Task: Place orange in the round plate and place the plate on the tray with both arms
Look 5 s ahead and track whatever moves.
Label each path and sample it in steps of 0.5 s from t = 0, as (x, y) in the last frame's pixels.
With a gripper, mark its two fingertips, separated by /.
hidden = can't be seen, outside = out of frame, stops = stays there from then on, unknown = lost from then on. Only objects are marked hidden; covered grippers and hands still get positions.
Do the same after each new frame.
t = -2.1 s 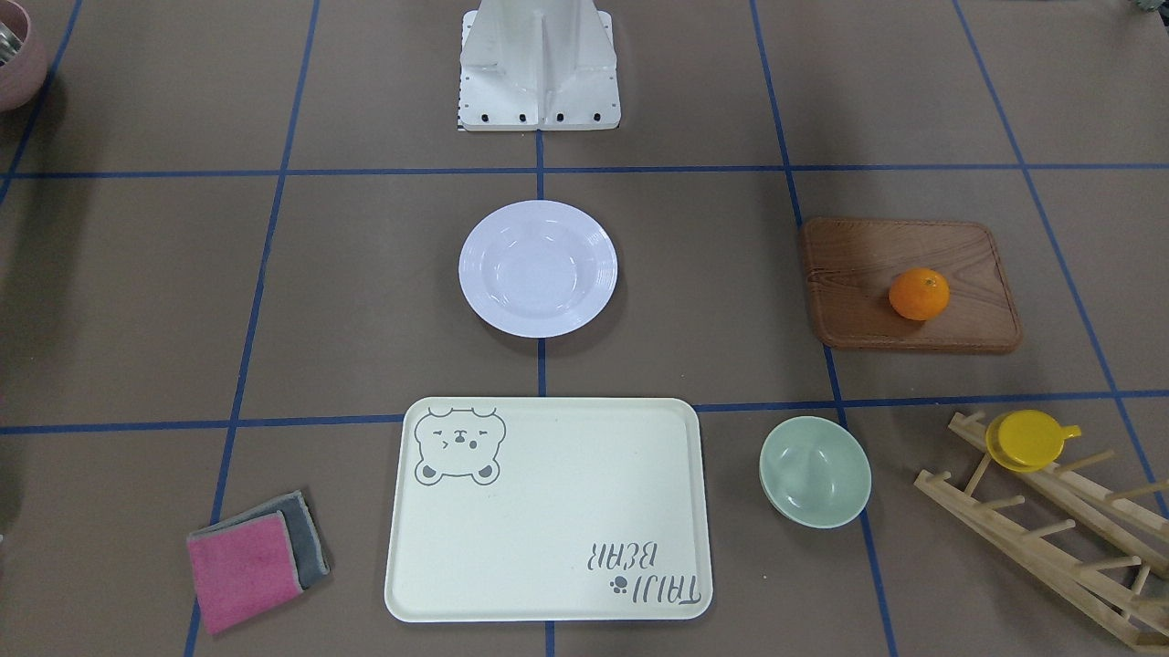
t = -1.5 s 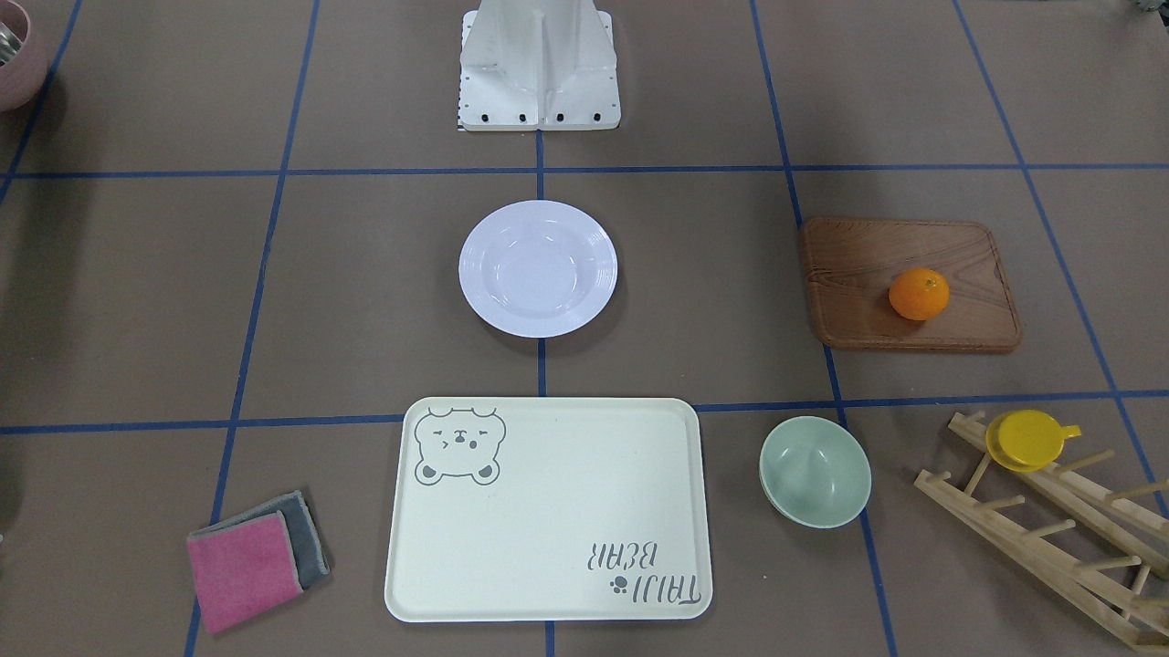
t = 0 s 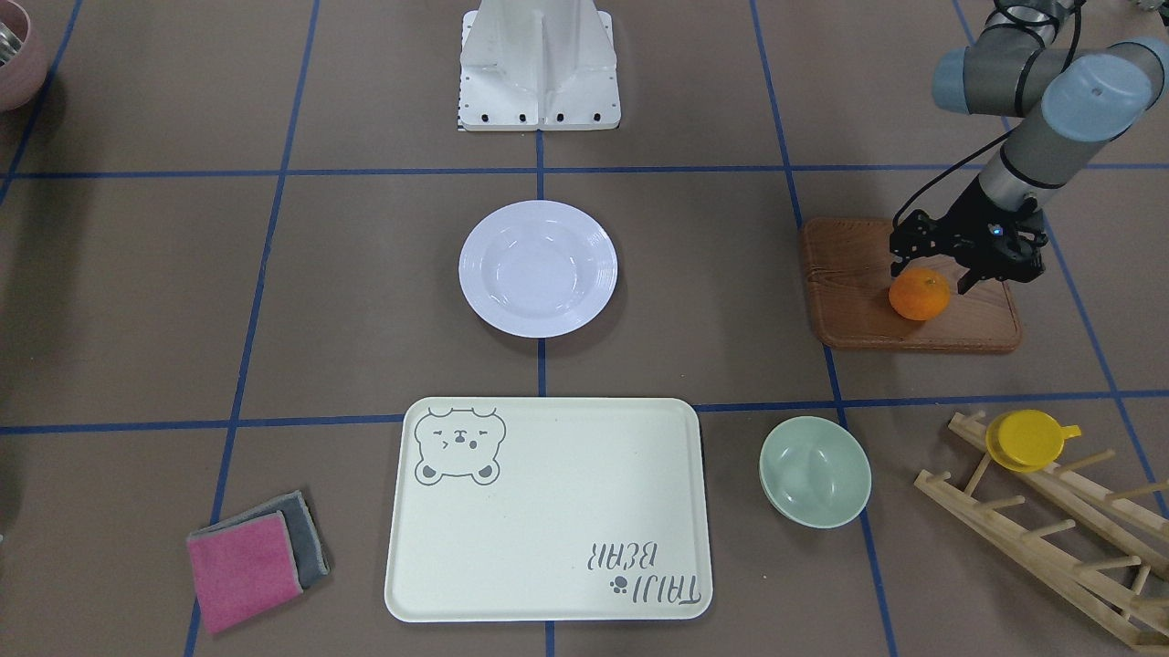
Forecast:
orange: (919, 294) (920, 295) (923, 297) (879, 295) (791, 289) (703, 284) (612, 277) (546, 274) (537, 279) stops
robot's left gripper: (957, 291)/(895, 274) (953, 303)/(891, 288) (953, 312)/(892, 298) (934, 314)/(886, 301) (895, 317)/(845, 303) (771, 314)/(718, 306) (615, 290)/(564, 288) (570, 285)/(516, 284) (569, 267)/(506, 261) (732, 262)/(662, 248) (983, 294)/(901, 270)
robot's right gripper: outside outside outside outside outside outside outside outside outside outside (108, 247)/(54, 256)

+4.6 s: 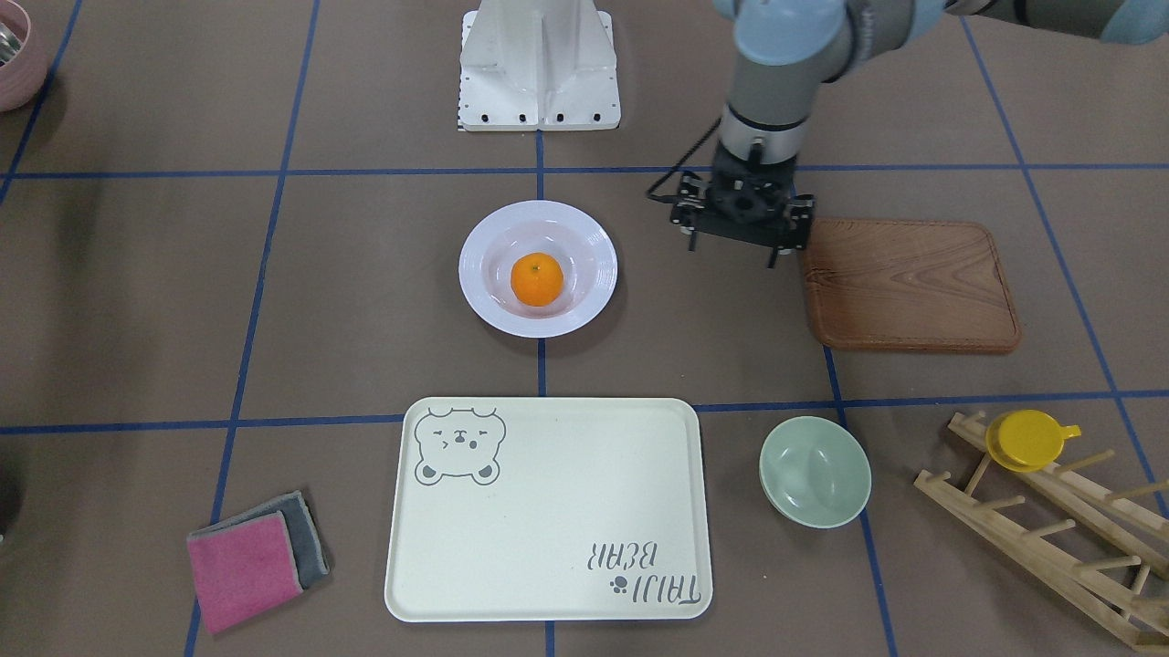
orange: (537, 279) (537, 279) (537, 279) (537, 279) (537, 279) (537, 279) (545, 286) (555, 296) (565, 305) (565, 330) (560, 426)
white round plate: (537, 268) (537, 268) (537, 268) (537, 268) (537, 268) (537, 268) (541, 271) (547, 276) (553, 280) (553, 300) (554, 395)
robot's left gripper: (766, 266)/(694, 251) (1019, 295)/(934, 271) outside/(1149, 242) outside outside stops
robot's right gripper: outside (131, 247)/(79, 255) (295, 231)/(251, 236) (399, 197)/(362, 202) (437, 195)/(409, 200) (470, 222)/(447, 223) (488, 243)/(469, 241) (499, 247)/(493, 247) (500, 245)/(498, 245) (489, 248)/(489, 249) (489, 334)/(489, 334)

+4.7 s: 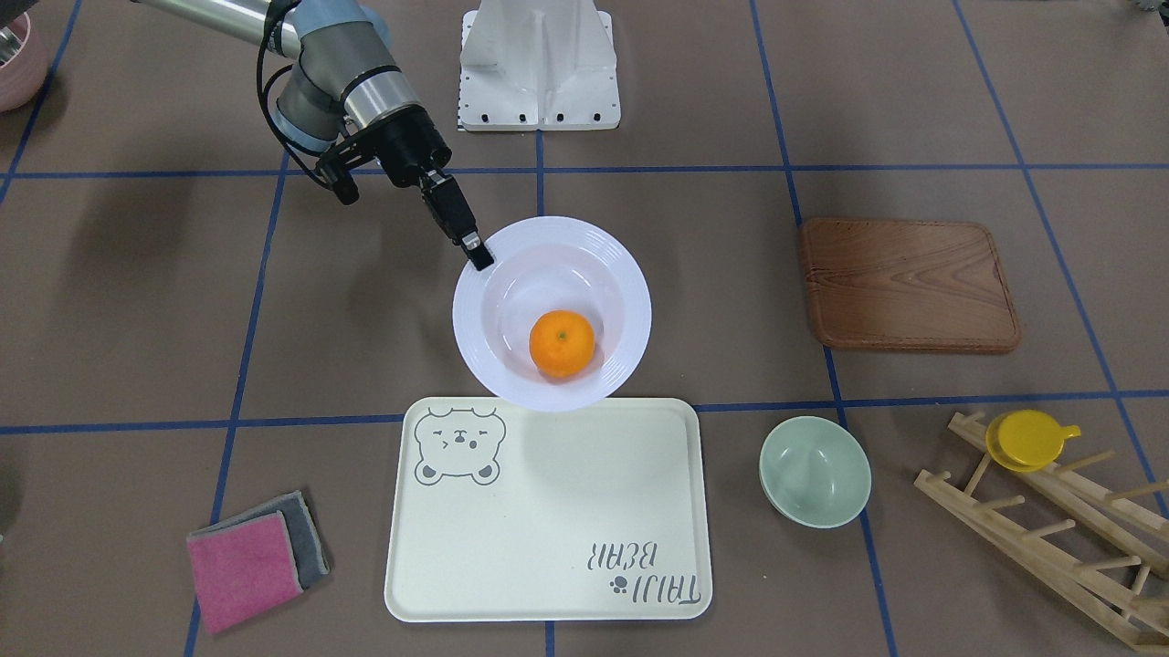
orange: (563, 343) (558, 485) (550, 516) (541, 534) stops
white round plate: (552, 312) (555, 454) (552, 489) (547, 511) stops
robot's right gripper: (486, 266)/(486, 266) (499, 389)/(499, 388) (498, 458)/(498, 457) (520, 417)/(490, 413) (425, 376)/(354, 373) (179, 352)/(92, 369) outside outside outside stops

